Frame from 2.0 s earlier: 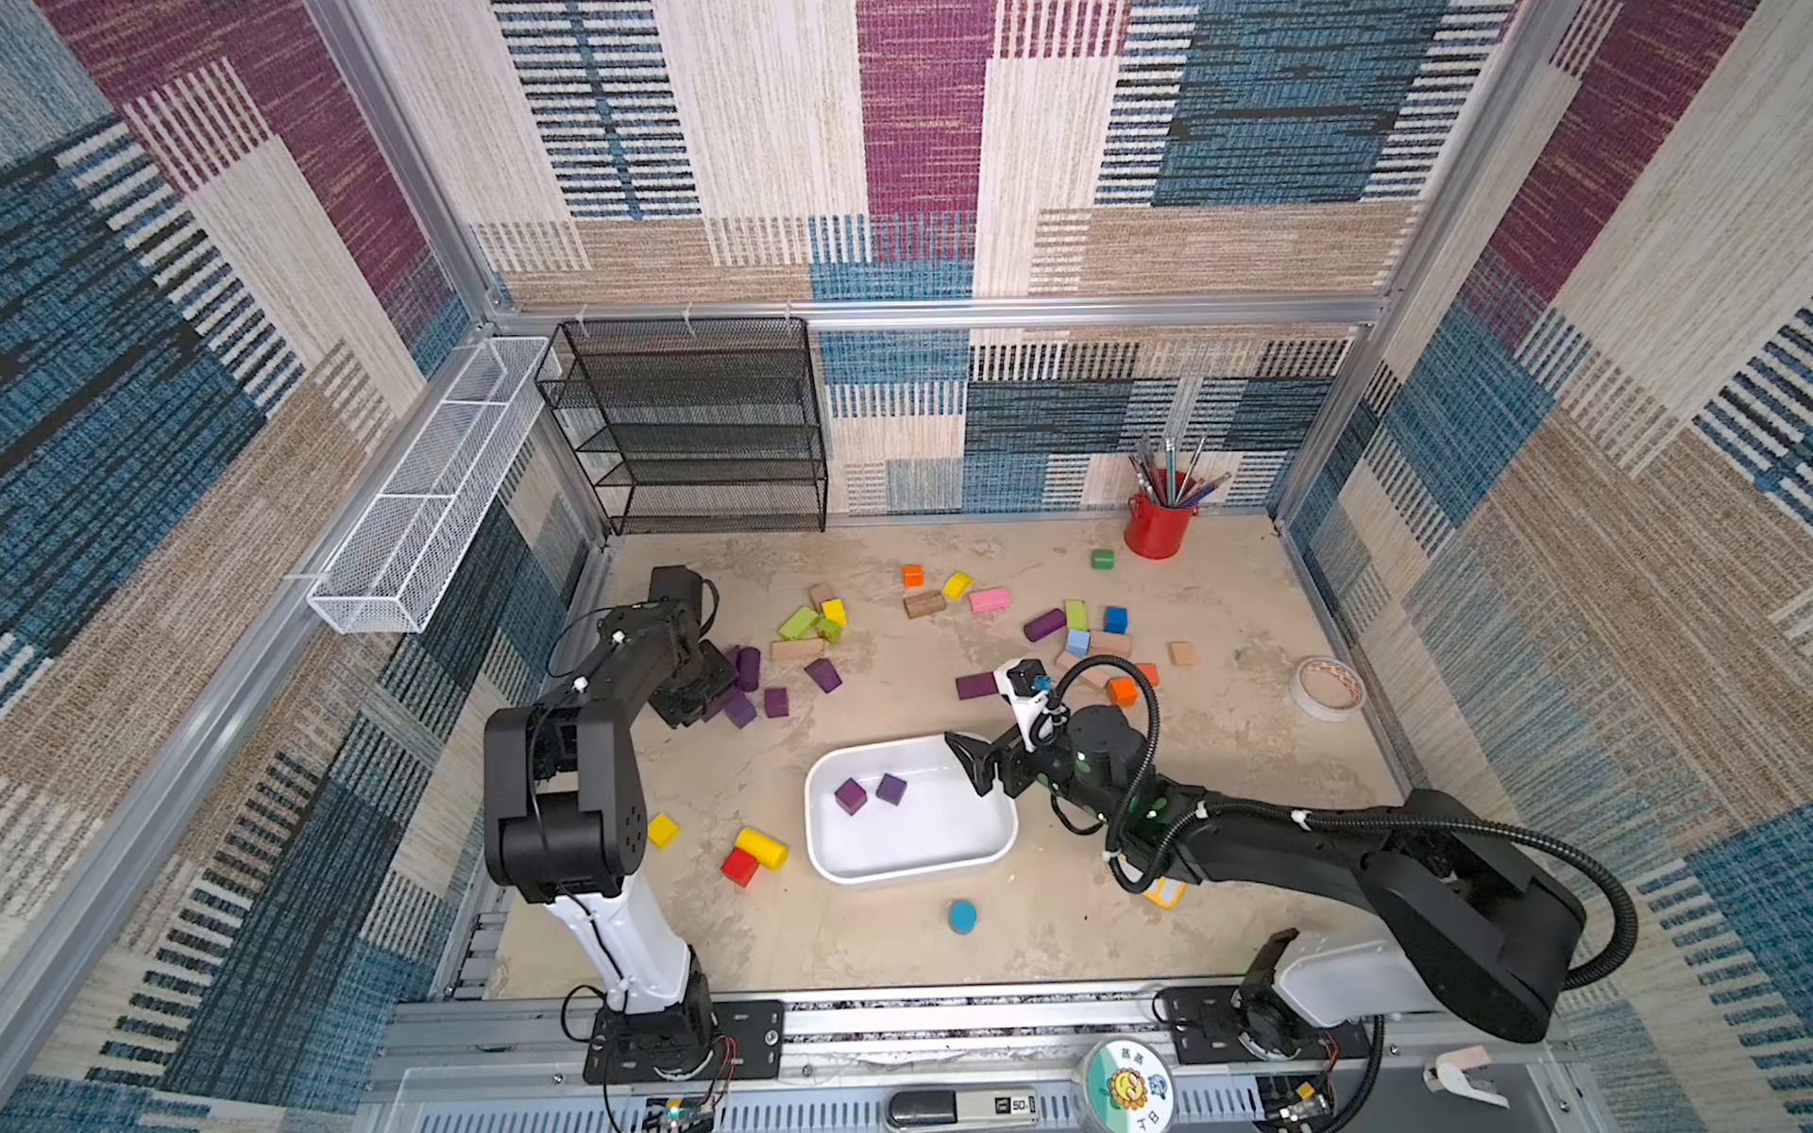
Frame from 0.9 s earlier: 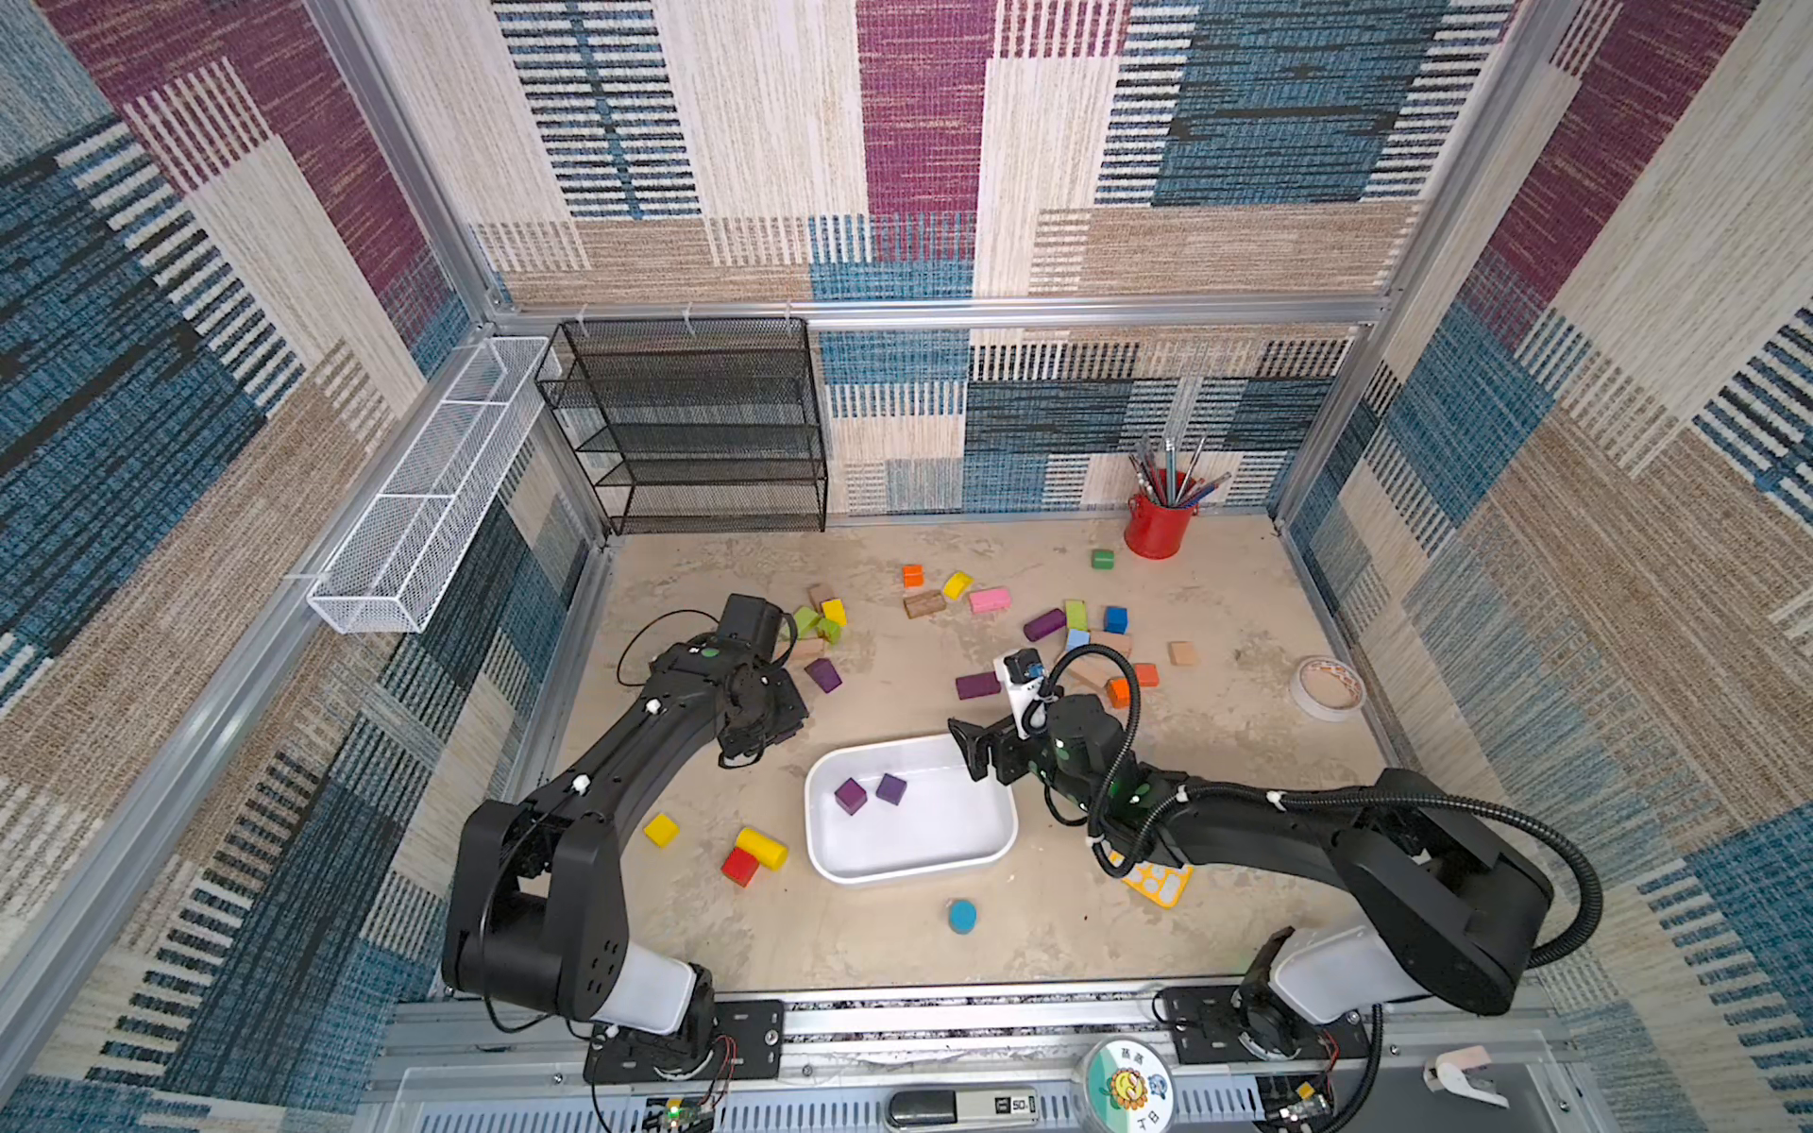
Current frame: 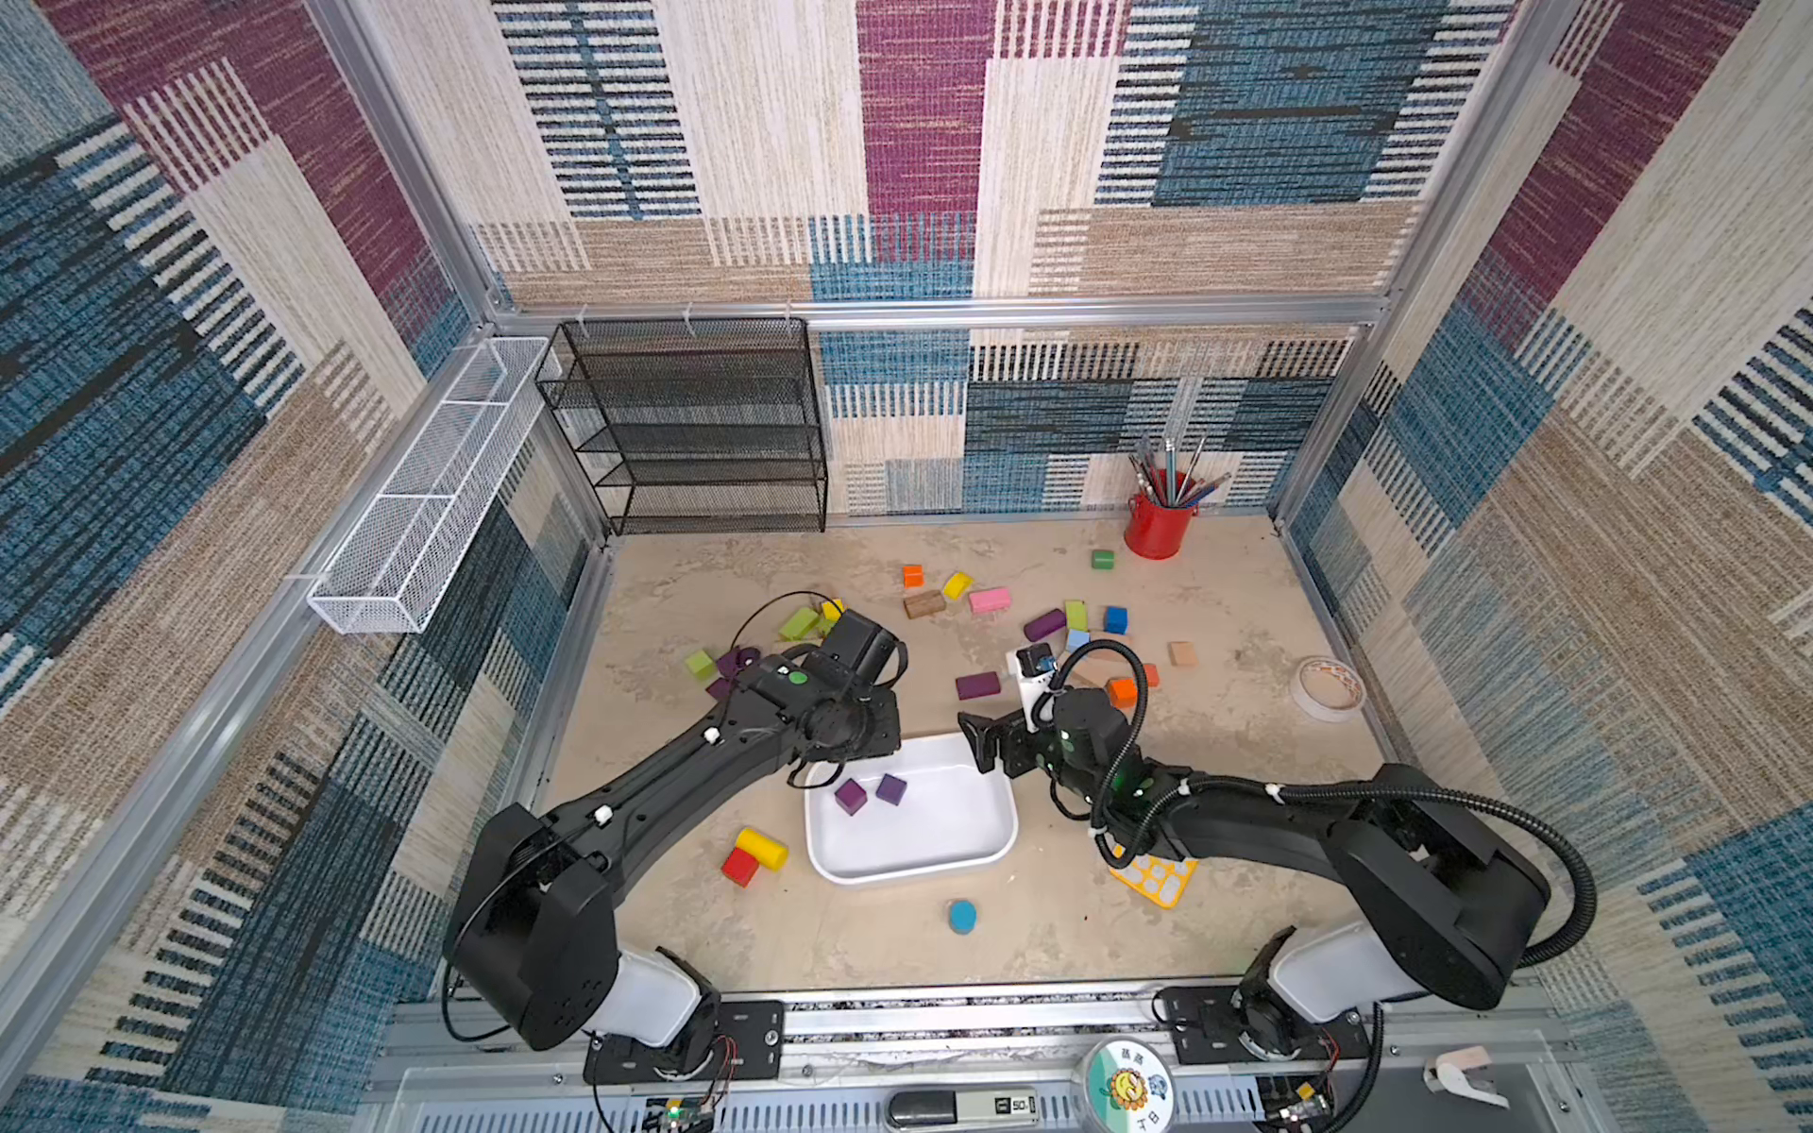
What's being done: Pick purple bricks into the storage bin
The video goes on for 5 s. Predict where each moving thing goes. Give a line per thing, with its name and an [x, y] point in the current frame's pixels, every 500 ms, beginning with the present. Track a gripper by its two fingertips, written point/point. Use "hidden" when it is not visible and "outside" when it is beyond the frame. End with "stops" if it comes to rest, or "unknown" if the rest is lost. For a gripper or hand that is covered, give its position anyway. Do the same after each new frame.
robot's left gripper: [865, 738]/[888, 734] [911, 759]/[933, 763] [935, 785]/[956, 792] [950, 788]/[970, 796] [947, 779]/[977, 790] [932, 750]/[986, 771] [901, 727]/[973, 754] [860, 705]/[935, 725] [751, 704]/[822, 694] [706, 720]/[770, 691] [705, 721]/[761, 689]
robot's right gripper: [961, 717]/[1020, 692] [976, 711]/[1037, 690] [1004, 698]/[1068, 687] [1017, 693]/[1081, 686] [1019, 692]/[1083, 685] [1020, 693]/[1085, 687] [1025, 690]/[1091, 685] [1026, 691]/[1091, 686] [1025, 690]/[1090, 684] [1008, 694]/[1071, 682] [975, 718]/[1031, 691]

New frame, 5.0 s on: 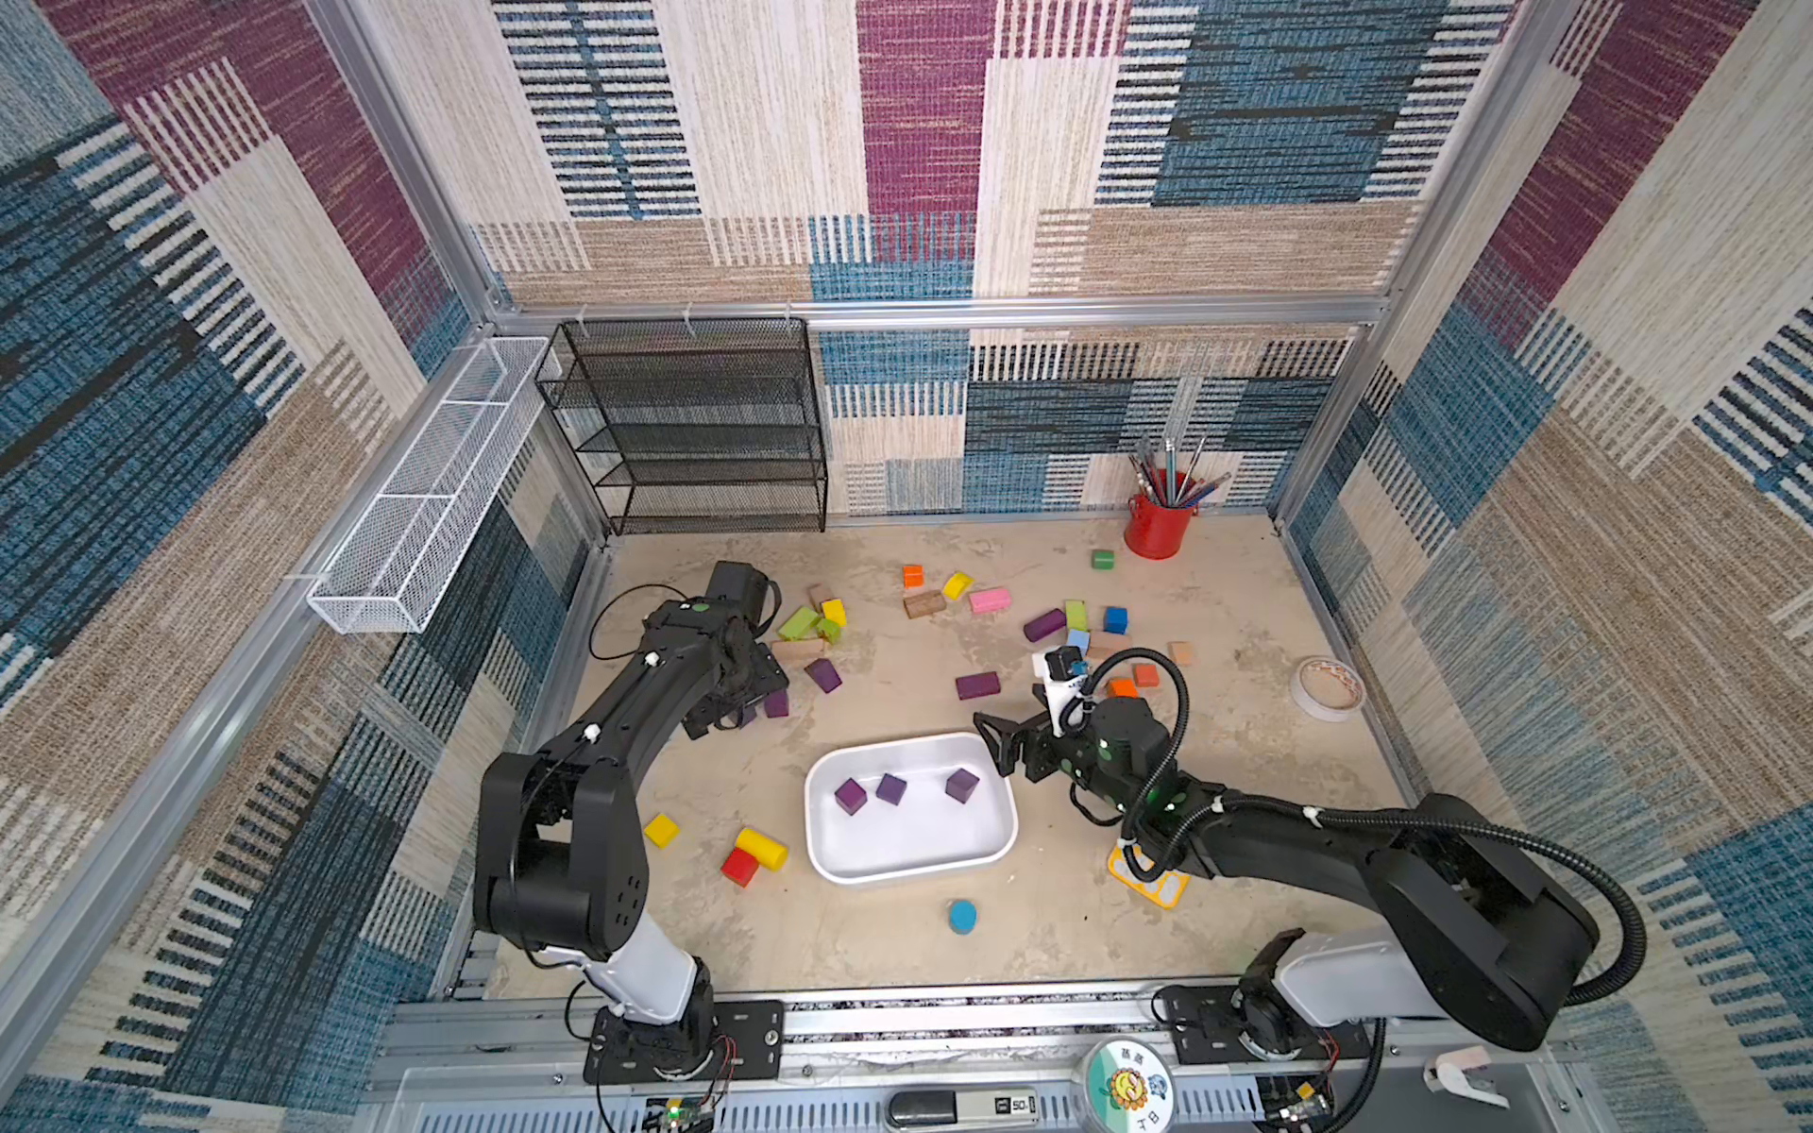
robot's left gripper: [705, 721]/[761, 689] [716, 725]/[758, 696] [723, 728]/[759, 702] [728, 723]/[752, 704] [727, 719]/[745, 705] [732, 719]/[751, 705] [758, 713]/[778, 702] [796, 711]/[818, 704] [845, 732]/[868, 731] [894, 764]/[917, 766] [915, 783]/[937, 786]
robot's right gripper: [975, 718]/[1031, 691] [947, 746]/[996, 702] [936, 761]/[983, 709] [936, 762]/[982, 710] [936, 757]/[984, 706] [938, 746]/[989, 700] [939, 739]/[993, 698] [944, 733]/[1001, 697] [973, 711]/[1032, 688] [986, 704]/[1044, 687] [988, 702]/[1047, 687]

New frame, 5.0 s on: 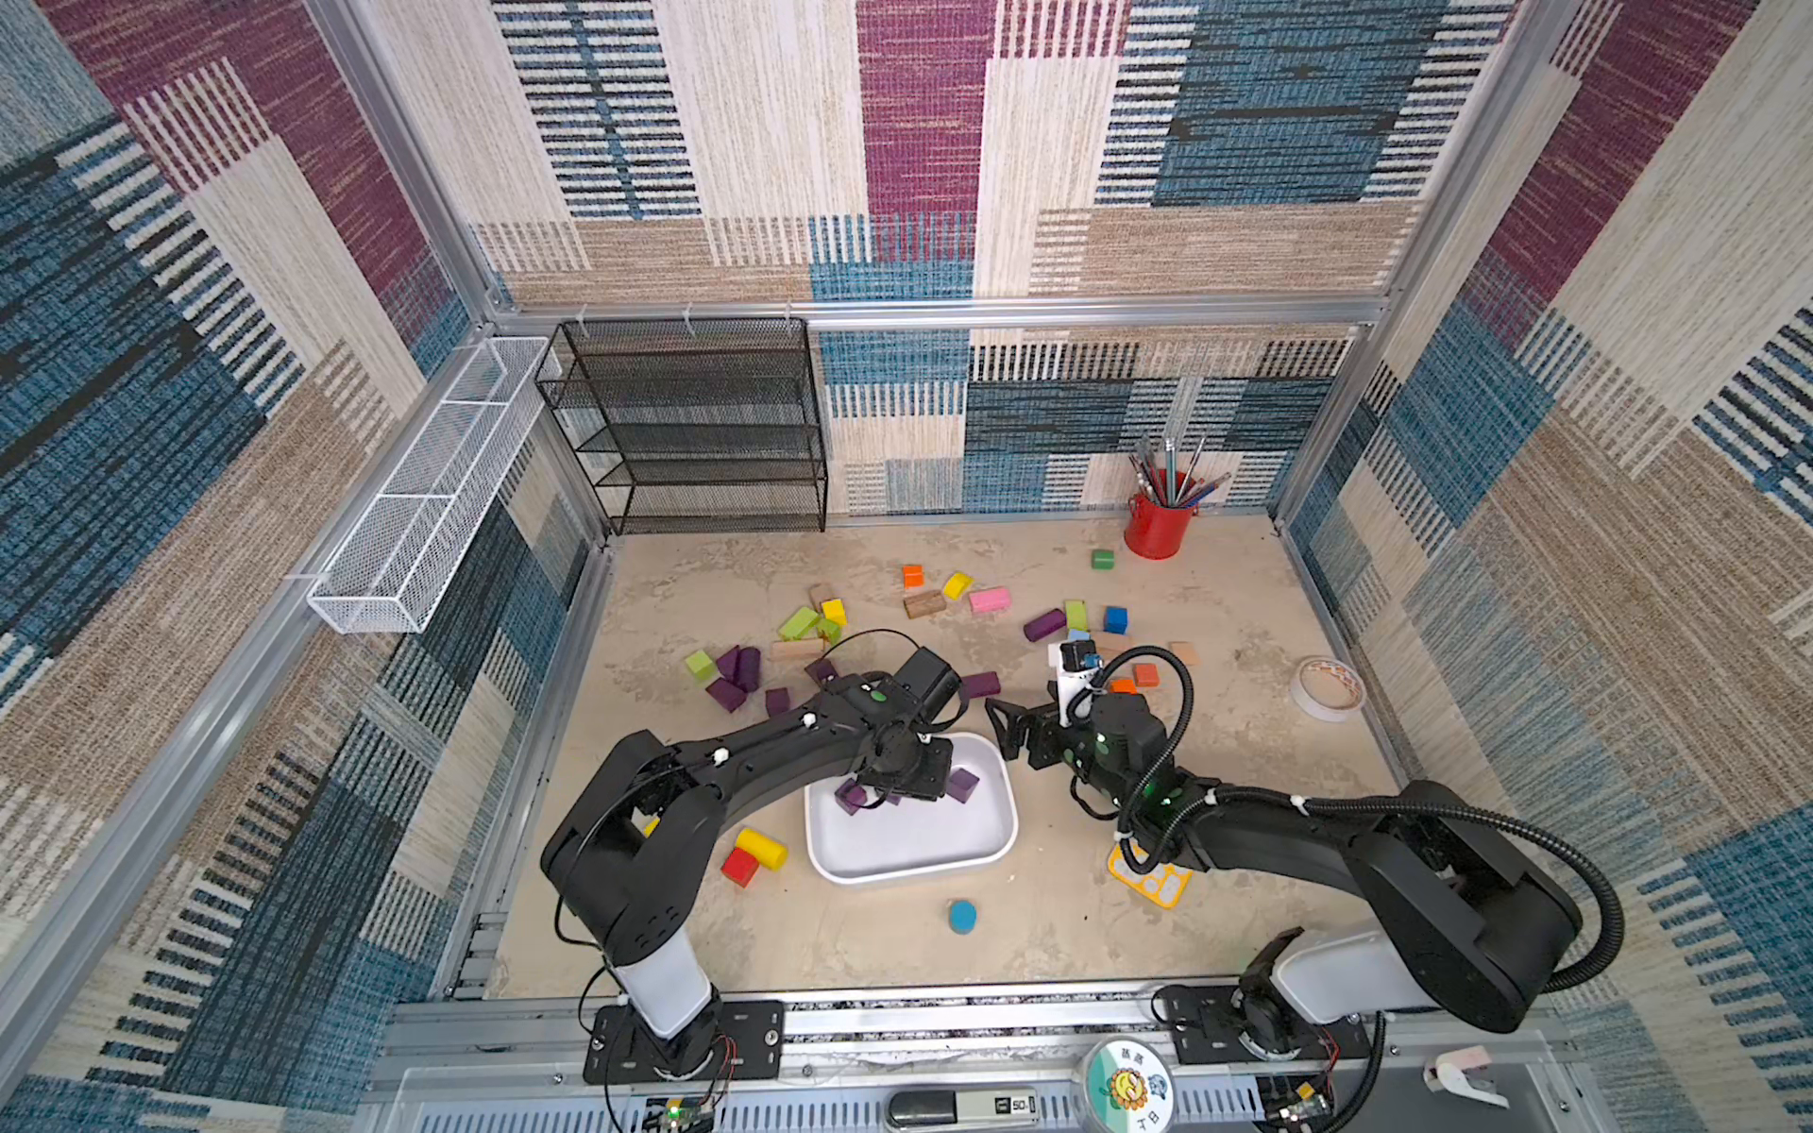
robot's left gripper: [915, 783]/[937, 786] [917, 789]/[939, 793] [920, 785]/[942, 788] [919, 783]/[941, 787] [916, 782]/[939, 786] [909, 779]/[937, 784] [896, 770]/[938, 777] [871, 746]/[938, 757] [858, 723]/[933, 735] [836, 695]/[913, 704] [790, 657]/[863, 659]

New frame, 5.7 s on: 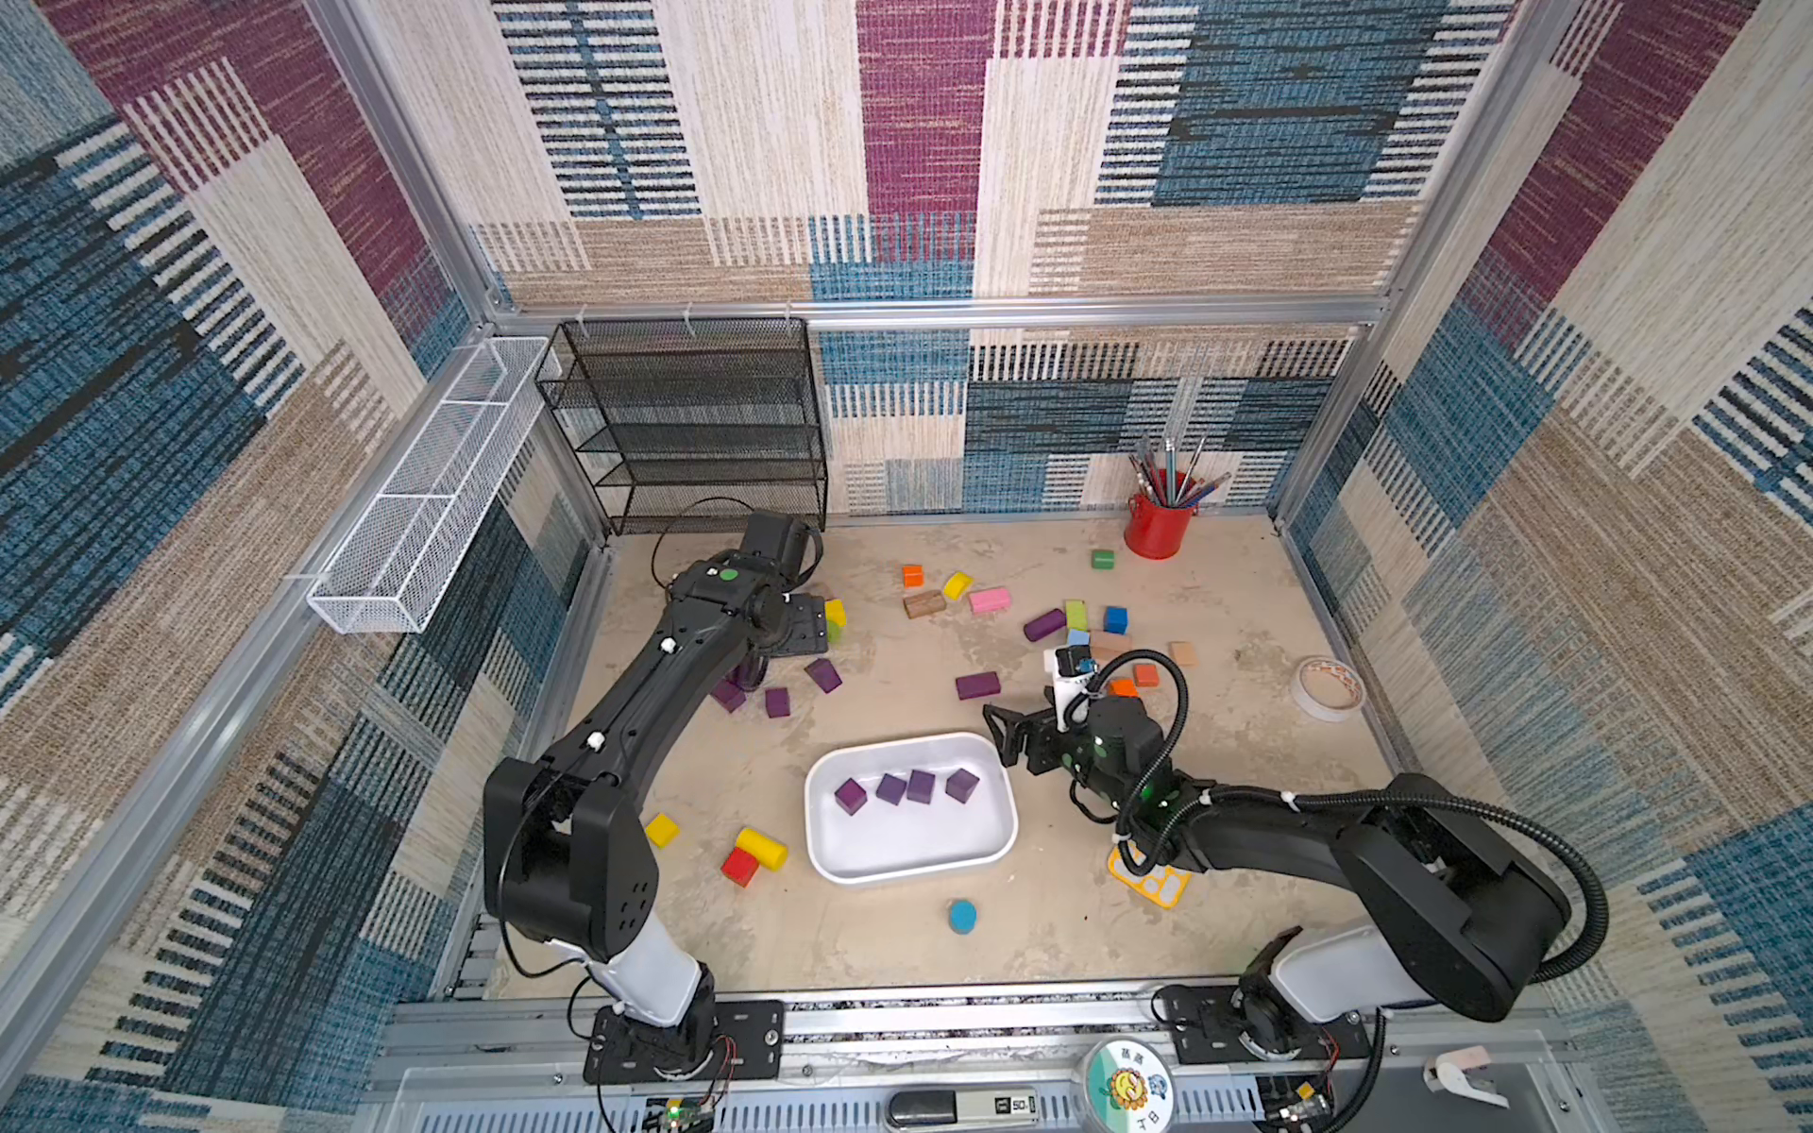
robot's left gripper: [747, 640]/[810, 633] [743, 649]/[800, 641] [749, 672]/[799, 664] [759, 690]/[804, 683] [759, 705]/[798, 699] [762, 710]/[794, 705] [765, 710]/[793, 706] [770, 710]/[792, 707] [770, 703]/[791, 700] [781, 695]/[802, 691] [819, 698]/[841, 697]
robot's right gripper: [986, 709]/[1044, 692] [976, 719]/[1029, 693] [971, 723]/[1023, 695] [967, 728]/[1017, 698] [934, 744]/[978, 704] [930, 745]/[975, 708] [962, 713]/[1007, 692] [996, 699]/[1038, 695] [1010, 693]/[1051, 695] stops

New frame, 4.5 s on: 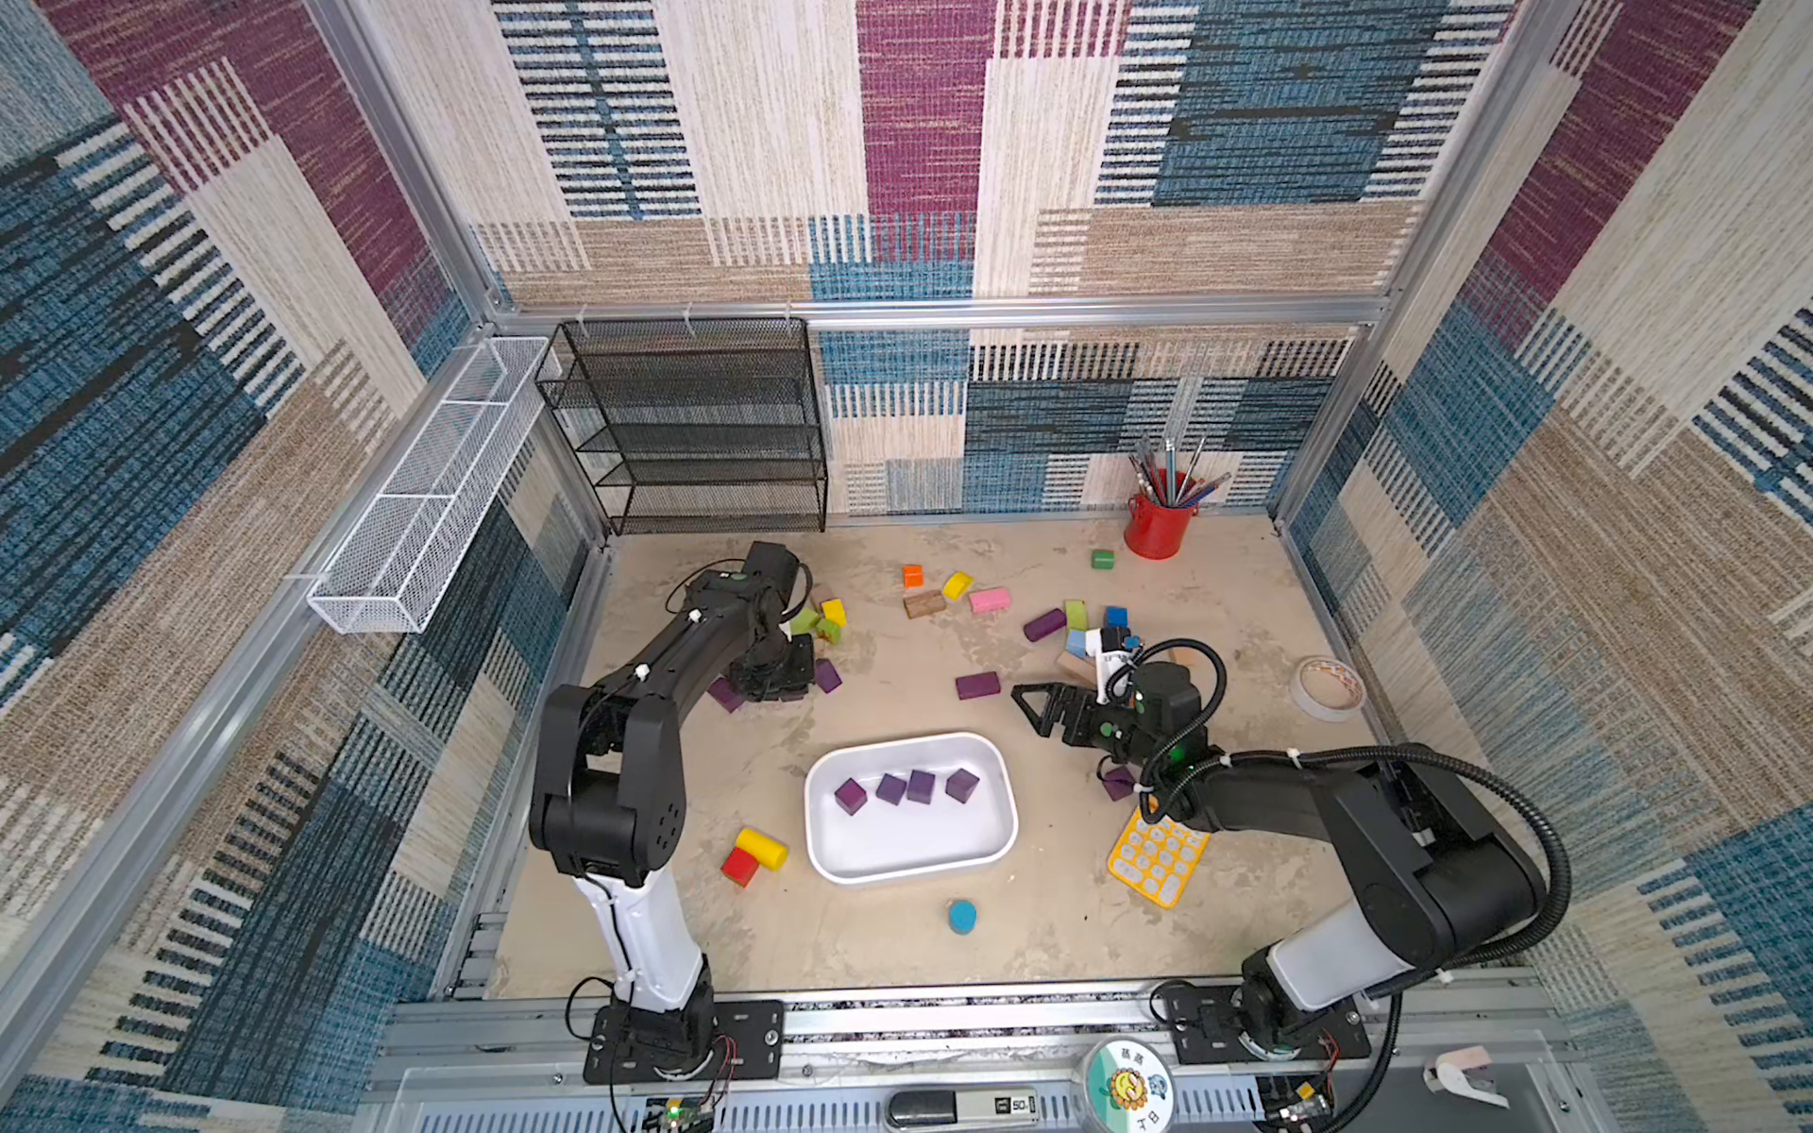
robot's left gripper: [781, 695]/[802, 691] [819, 698]/[841, 697] [869, 719]/[891, 721] [910, 737]/[933, 741] [947, 754]/[968, 760] [953, 766]/[974, 772] [953, 774]/[974, 781] [951, 775]/[972, 783] [948, 761]/[982, 774] [931, 728]/[977, 746] [874, 684]/[930, 696]

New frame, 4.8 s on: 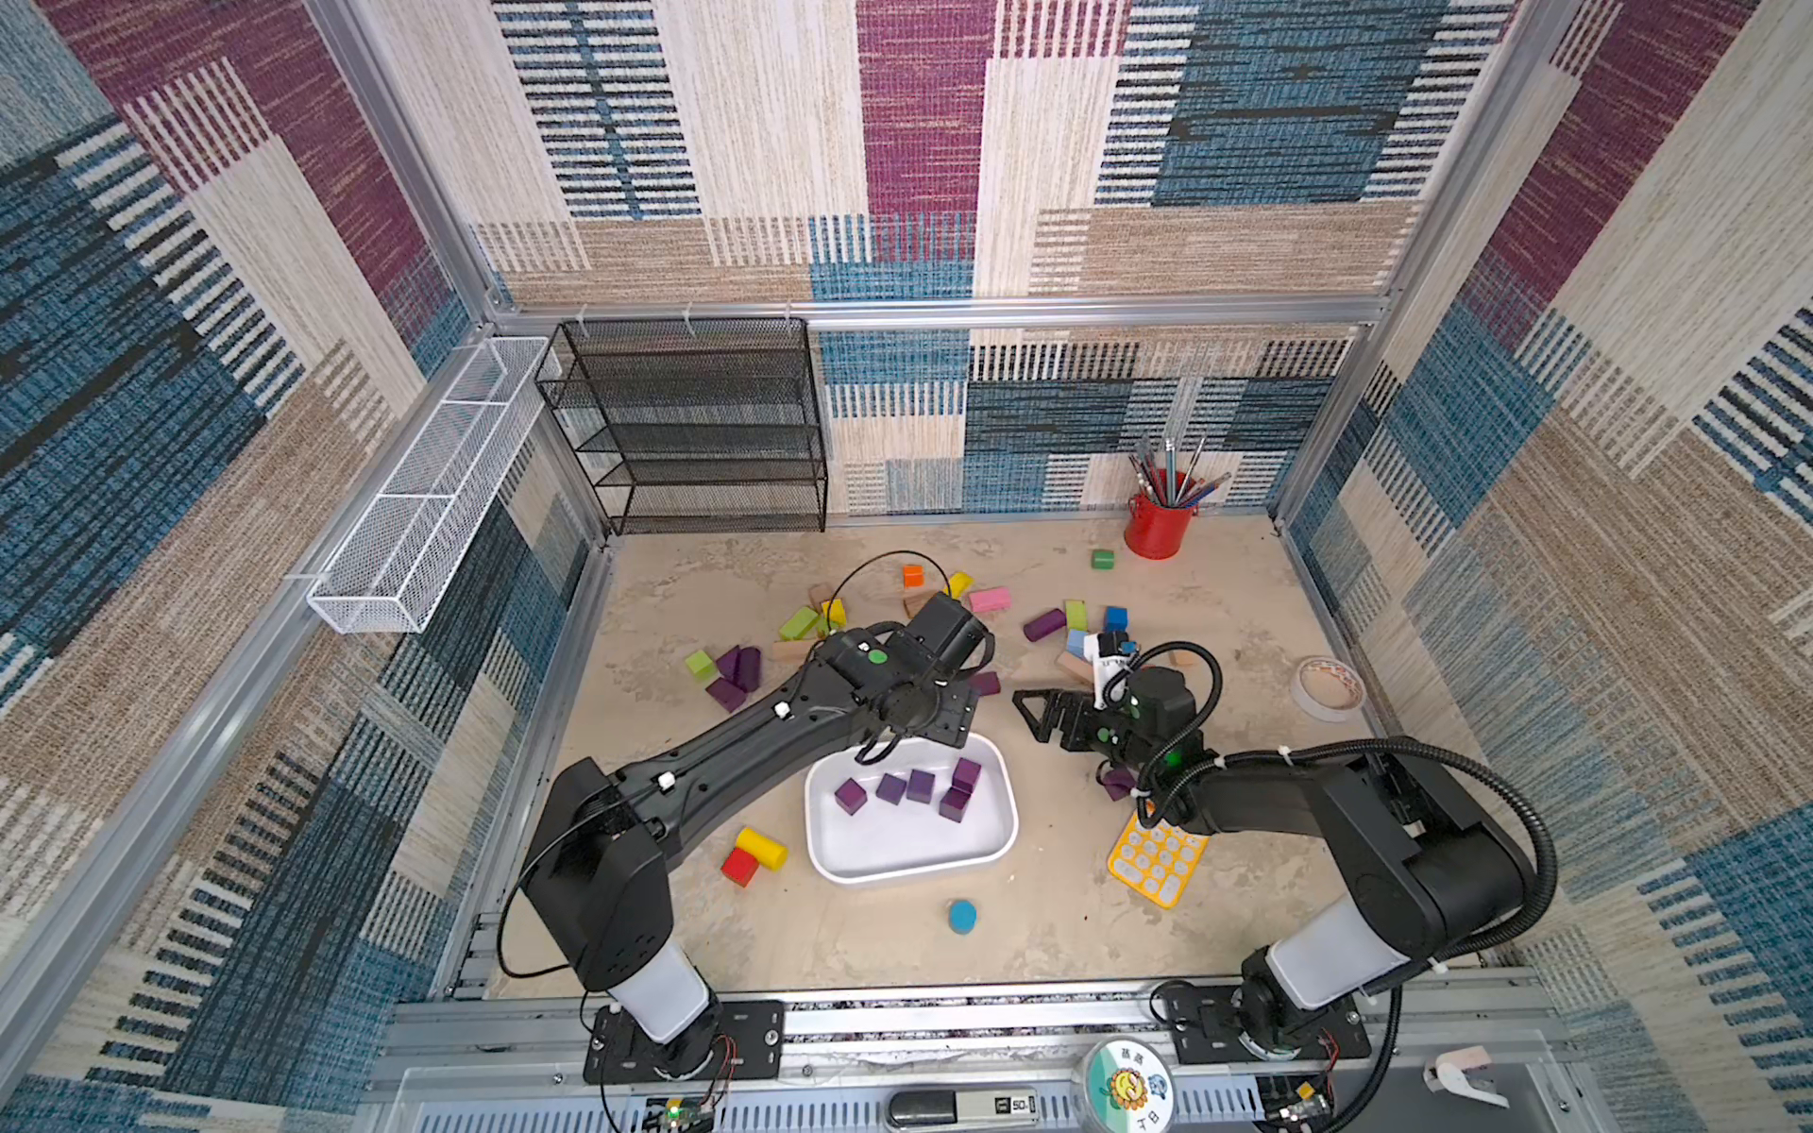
robot's left gripper: [905, 699]/[960, 715] [816, 681]/[871, 681] [758, 722]/[811, 711] [733, 760]/[782, 738] [718, 756]/[760, 725] [726, 743]/[763, 710] stops
robot's right gripper: [1015, 697]/[1060, 700] [979, 681]/[1031, 671] [899, 665]/[954, 644] [833, 663]/[884, 638] [814, 672]/[860, 645] [808, 676]/[851, 649] [805, 677]/[847, 649] [806, 679]/[848, 651] [803, 683]/[843, 655] stops

